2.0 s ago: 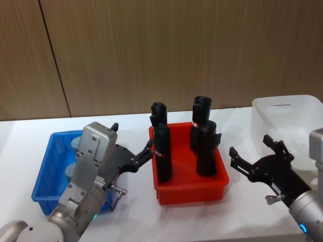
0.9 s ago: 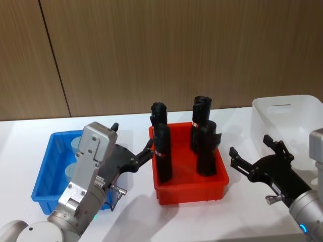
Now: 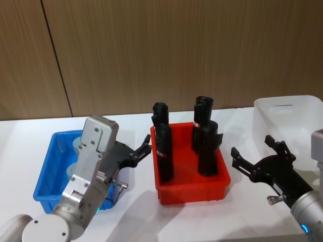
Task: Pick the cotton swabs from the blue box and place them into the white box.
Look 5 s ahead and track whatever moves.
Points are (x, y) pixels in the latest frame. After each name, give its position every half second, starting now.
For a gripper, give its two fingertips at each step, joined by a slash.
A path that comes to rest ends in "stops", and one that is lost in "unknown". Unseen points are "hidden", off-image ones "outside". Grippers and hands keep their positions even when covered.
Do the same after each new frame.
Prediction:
cotton swab jar with blue lid: (78, 178) (78, 178) (78, 178) (78, 178) (78, 178) (78, 178) (77, 178) (75, 175) (87, 157) (104, 136) (127, 123)
robot's left gripper: (112, 127)/(145, 140) (89, 132)/(122, 142) (72, 145)/(103, 152) (65, 158)/(96, 162) (61, 168)/(91, 170) (64, 168)/(92, 171) (67, 168)/(89, 171) (64, 167)/(84, 169) (68, 137)/(88, 141) (88, 114)/(108, 121) (117, 105)/(135, 115)

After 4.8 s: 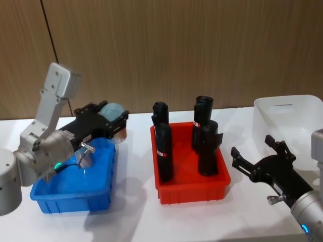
cotton swab jar with blue lid: (114, 124) (146, 121) (175, 120) (187, 119) (192, 118) stops
robot's left gripper: (104, 108)/(123, 117) (136, 103)/(153, 114) (170, 101)/(185, 111) (184, 99)/(199, 108) (188, 98)/(203, 107) stops
robot's right gripper: (232, 149)/(265, 137) (232, 149)/(264, 137) (232, 149)/(264, 137) (232, 149)/(264, 137) (232, 149)/(264, 137) (230, 149)/(262, 137) (219, 151)/(250, 136) (208, 151)/(237, 135) (198, 146)/(226, 130) (190, 145)/(218, 129) (187, 141)/(215, 125)

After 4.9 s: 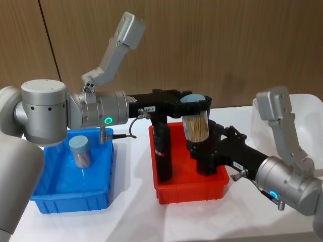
cotton swab jar with blue lid: (194, 118) (196, 117) (197, 115) (198, 114) (196, 111) (195, 107) (196, 102) (198, 99) (199, 110) (197, 127) (194, 130)
robot's right gripper: (188, 142)/(215, 126) (187, 134)/(214, 119) (186, 130)/(209, 117) (186, 127)/(205, 117) (184, 125)/(203, 115) (184, 124)/(203, 114) (186, 117)/(205, 108) (187, 114)/(207, 105) (189, 117)/(208, 108) (186, 126)/(206, 115) (183, 129)/(203, 117)

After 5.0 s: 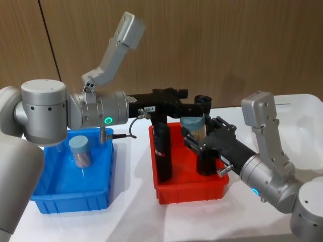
cotton swab jar with blue lid: (194, 130) (221, 125) (247, 120) (275, 116) (302, 122) (315, 160) (318, 167) (318, 167) (318, 167) hidden (318, 167)
robot's left gripper: (186, 96)/(207, 110) (186, 96)/(207, 109) (186, 96)/(207, 110) (186, 96)/(207, 110) (186, 96)/(207, 109) (186, 96)/(207, 110) (186, 96)/(207, 109) (186, 96)/(207, 110) (182, 99)/(204, 113) (166, 108)/(190, 124) (149, 115)/(176, 132)
robot's right gripper: (183, 129)/(203, 117) (198, 126)/(218, 115) (229, 119)/(249, 111) (263, 112)/(284, 106) (290, 111)/(312, 107) (295, 113)/outside (297, 112)/outside (298, 112)/outside (292, 114)/outside (268, 127)/(300, 119) (243, 142)/(275, 131)

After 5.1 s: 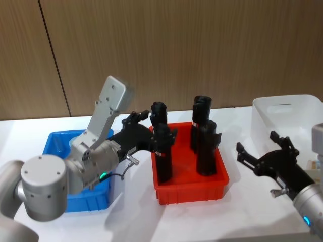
black roll of bags: (207, 148) (207, 148) (207, 148) (207, 148) (207, 148) (207, 148) (207, 148) (207, 147) (206, 142) stops
robot's left gripper: (147, 116)/(174, 133) (131, 123)/(161, 139) (118, 128)/(151, 143) stops
robot's right gripper: (239, 144)/(271, 133) (232, 149)/(264, 137) (232, 149)/(265, 137) (232, 149)/(265, 137) (232, 149)/(264, 137) (226, 145)/(255, 133) (215, 138)/(241, 126) (207, 127)/(231, 117) (203, 119)/(226, 110) (195, 119)/(216, 110) (184, 122)/(202, 111)

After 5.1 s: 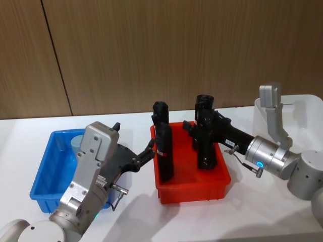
black roll of bags: (206, 140) (206, 140) (205, 140) (205, 140) (205, 140) (206, 140) (206, 139) (206, 136) (209, 126) (211, 115) (226, 102)
robot's right gripper: (183, 122)/(201, 110) (186, 119)/(205, 108) (193, 119)/(214, 110) (193, 120)/(216, 111) (191, 120)/(214, 111) (189, 122)/(212, 113) (191, 124)/(211, 116) (195, 118)/(208, 113) (198, 108)/(209, 103) (203, 99)/(216, 94) (218, 85)/(232, 80)

